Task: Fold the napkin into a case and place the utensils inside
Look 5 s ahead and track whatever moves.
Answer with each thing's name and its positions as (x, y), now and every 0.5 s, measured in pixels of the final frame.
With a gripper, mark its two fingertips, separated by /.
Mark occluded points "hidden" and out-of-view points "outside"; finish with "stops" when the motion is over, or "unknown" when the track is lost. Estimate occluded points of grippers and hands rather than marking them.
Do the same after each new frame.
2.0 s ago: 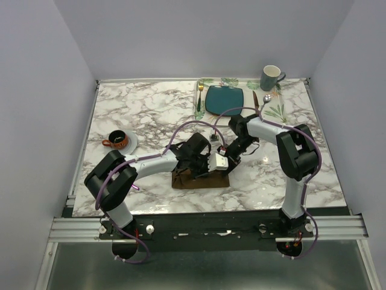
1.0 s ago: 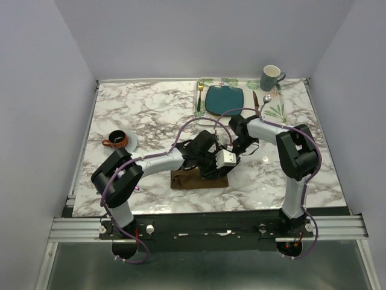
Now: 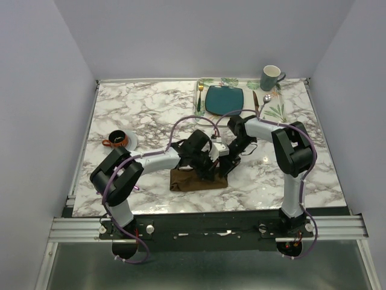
robot's right gripper: (221, 176)/(224, 175) (221, 175)/(223, 174) (221, 168)/(223, 167) (223, 170)/(224, 167) (219, 171)/(220, 168) (219, 171)/(221, 167) (219, 173)/(222, 168) (222, 170)/(222, 170) (220, 167)/(220, 167) stops

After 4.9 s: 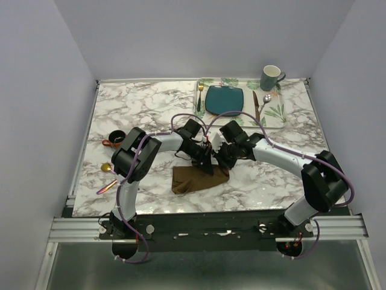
robot's left gripper: (213, 174)/(213, 174) (217, 171)/(217, 171) (217, 173)/(217, 173) (216, 172)/(216, 172) (216, 172)/(216, 172) (217, 172)/(217, 172) (220, 170)/(220, 170) (218, 170)/(218, 170) (197, 159)/(200, 157) (178, 160)/(183, 167) (187, 176)/(191, 188)

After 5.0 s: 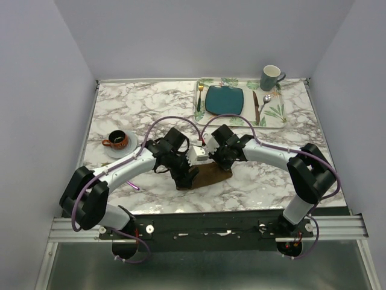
brown cloth napkin: (202, 176) (203, 176) (206, 172) (212, 170) (212, 170) (205, 167) stops
robot's left gripper: (187, 176)/(191, 188) (190, 182)/(191, 182) (196, 172)/(196, 172) (202, 169)/(202, 169) (202, 168)/(202, 168) (190, 169)/(190, 169) (191, 169)/(191, 169) (191, 169)/(191, 169) (192, 169)/(192, 169) (196, 167)/(196, 167) (194, 166)/(194, 166)
robot's right gripper: (221, 167)/(221, 167) (221, 167)/(221, 167) (221, 168)/(222, 166) (225, 167)/(228, 164) (227, 166)/(229, 164) (227, 165)/(229, 163) (220, 163)/(225, 157) (211, 156)/(215, 152) (206, 160)/(209, 157) (206, 161)/(206, 161) (206, 161)/(206, 161)

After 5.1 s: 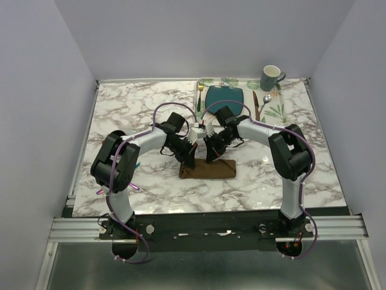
robot's left gripper: (195, 167)/(195, 167) (195, 170)/(195, 170) (195, 169)/(195, 169) (194, 169)/(194, 169) (195, 168)/(195, 168) (194, 168)/(194, 168) (191, 166)/(192, 166) (182, 148)/(184, 148) (201, 161)/(201, 161) stops
robot's right gripper: (207, 162)/(207, 162) (205, 165)/(205, 165) (205, 162)/(206, 161) (209, 153)/(214, 149) (211, 163)/(215, 152) (209, 169)/(211, 158) (211, 164)/(211, 162) (210, 164)/(210, 162) (208, 164)/(209, 162) (209, 163)/(213, 156) (222, 162)/(227, 153)

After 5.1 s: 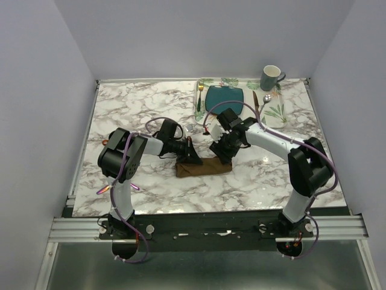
robot's left gripper: (202, 162)/(202, 162) (201, 162)/(201, 162) (209, 161)/(209, 161) (213, 162)/(213, 162) (215, 167)/(215, 167) (215, 165)/(215, 165) (216, 165)/(216, 165) (217, 165)/(217, 165) (220, 162)/(220, 162) (220, 162)/(220, 162) (217, 161)/(217, 161)
robot's right gripper: (222, 163)/(227, 154) (224, 160)/(224, 160) (223, 160)/(224, 160) (221, 162)/(221, 161) (220, 164)/(222, 162) (222, 163)/(223, 162) (221, 165)/(225, 161) (223, 163)/(223, 163) stops

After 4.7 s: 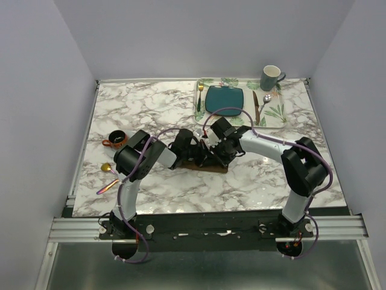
brown cloth napkin: (200, 163) (200, 162) (201, 161) (202, 161) (202, 161) (203, 161) (205, 161) (205, 161) (207, 156) (207, 151) (205, 152)
robot's left gripper: (220, 162)/(220, 162) (211, 158)/(211, 158) (204, 161)/(204, 161) (205, 161)/(205, 161) (206, 161)/(206, 161) (207, 161)/(207, 161) (208, 161)/(208, 161) (208, 161)/(208, 161) (201, 160)/(203, 159) (177, 143)/(179, 141) (156, 140)/(158, 139)
robot's right gripper: (223, 165)/(223, 165) (223, 165)/(223, 165) (223, 165)/(224, 164) (221, 156)/(223, 153) (224, 161)/(225, 159) (215, 157)/(220, 148) (211, 159)/(215, 150) (211, 159)/(212, 156) (213, 157)/(213, 157) (218, 139)/(218, 139) (211, 151)/(211, 151)

